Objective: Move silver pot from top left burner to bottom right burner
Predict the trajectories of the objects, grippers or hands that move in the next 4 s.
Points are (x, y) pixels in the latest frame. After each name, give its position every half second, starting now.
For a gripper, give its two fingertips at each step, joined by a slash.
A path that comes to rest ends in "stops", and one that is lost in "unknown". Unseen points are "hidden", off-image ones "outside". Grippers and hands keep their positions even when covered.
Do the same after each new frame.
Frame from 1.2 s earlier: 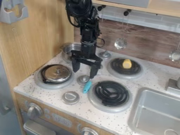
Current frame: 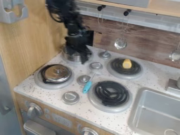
silver pot: (72, 53) (72, 53) (71, 53) (68, 53) (72, 54) (90, 55) (103, 66) (106, 76) (109, 86)
black robot gripper: (69, 56)/(83, 64) (68, 54)/(81, 61) (68, 54)/(79, 61) (70, 58)/(77, 65) (79, 59)/(82, 63) (95, 58)/(99, 62) (110, 71)/(113, 75) (114, 82)/(117, 87) (117, 93)/(121, 99)

